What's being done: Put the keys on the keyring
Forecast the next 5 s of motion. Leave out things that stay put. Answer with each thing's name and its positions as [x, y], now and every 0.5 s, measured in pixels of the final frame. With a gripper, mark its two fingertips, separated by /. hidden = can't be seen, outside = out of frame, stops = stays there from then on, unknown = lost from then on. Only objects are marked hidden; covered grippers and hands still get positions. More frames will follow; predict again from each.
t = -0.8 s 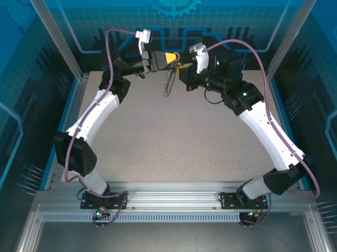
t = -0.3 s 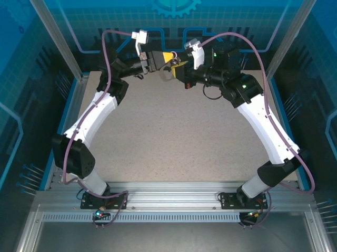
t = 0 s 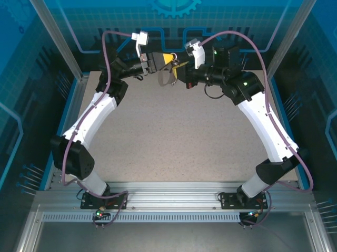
metal keyring holder plate with rings: [167, 74] [171, 77] [173, 80] [173, 81] [174, 82] [175, 85] [176, 87] [185, 80] [184, 83] [176, 91] [176, 102]
key with black tag: [177, 64] [180, 61] [181, 62] [182, 64] [183, 66] [183, 66] [182, 66] [188, 66] [188, 71] [182, 80] [179, 105]
robot's left gripper: [172, 57]/[172, 57] [173, 60]/[173, 60] [172, 60]/[172, 60] [173, 63]/[173, 63] [174, 66]/[174, 66] [175, 68]/[175, 68] [175, 69]/[175, 69] [173, 72]/[174, 72] [164, 72]/[167, 71] [158, 72]/[161, 70] [157, 74]/[161, 73]
robot's right gripper: [174, 70]/[174, 70] [180, 66]/[180, 66] [178, 65]/[179, 65] [182, 70]/[182, 70] [184, 71]/[184, 71] [182, 71]/[182, 71] [182, 72]/[182, 71] [188, 71]/[188, 71] [190, 74]/[190, 74] [182, 83]/[182, 83] [179, 109]/[179, 109]

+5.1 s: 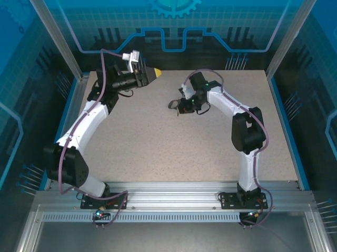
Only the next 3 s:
metal keyring holder plate with rings: [176, 104] [176, 117] stops
key with black tag: [179, 111] [179, 133] [179, 137] stops
robot's left gripper: [157, 74]/[160, 73] [157, 79]/[160, 77] [153, 83]/[158, 81] [120, 96]/[136, 97] [101, 124]/[119, 121] [106, 124]/[123, 122] [112, 116]/[129, 116]
robot's right gripper: [179, 113]/[179, 113] [179, 133]/[179, 133] [175, 131]/[188, 130] [208, 102]/[225, 104] [227, 117]/[246, 119] [225, 120]/[244, 120] [220, 118]/[237, 117]

